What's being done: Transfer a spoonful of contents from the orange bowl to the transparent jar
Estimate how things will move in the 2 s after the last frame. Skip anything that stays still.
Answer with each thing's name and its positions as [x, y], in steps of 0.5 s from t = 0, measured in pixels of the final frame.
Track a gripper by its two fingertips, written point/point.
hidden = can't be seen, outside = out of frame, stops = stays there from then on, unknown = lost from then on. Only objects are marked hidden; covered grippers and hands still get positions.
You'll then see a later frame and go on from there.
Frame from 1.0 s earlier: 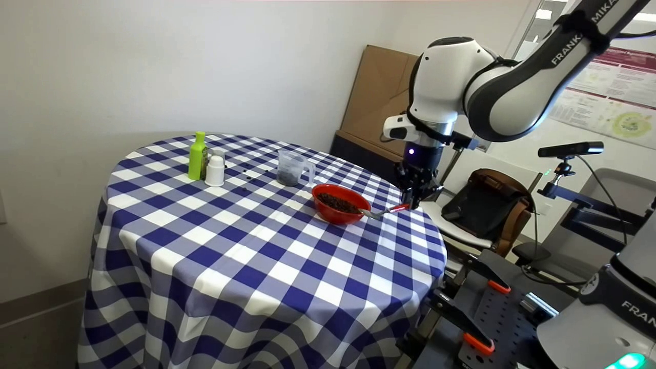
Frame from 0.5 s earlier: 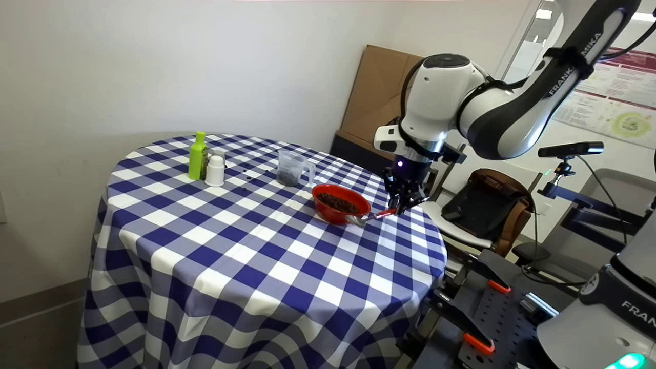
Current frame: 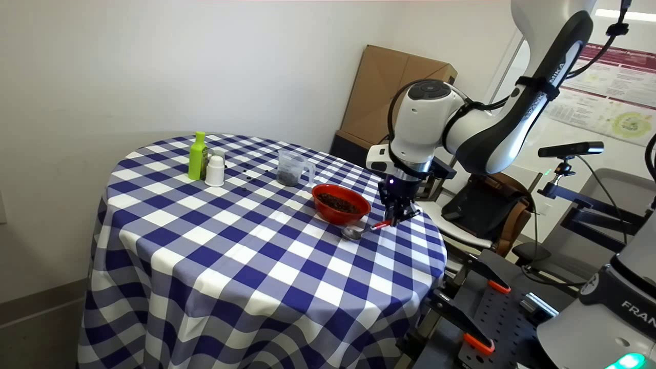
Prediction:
red-handled metal spoon: [366, 229] [368, 235] [370, 241] stops
gripper: [387, 219]/[391, 224] [388, 234]/[393, 238] [381, 226]/[393, 240] [383, 210]/[394, 229] [371, 148]/[365, 154]

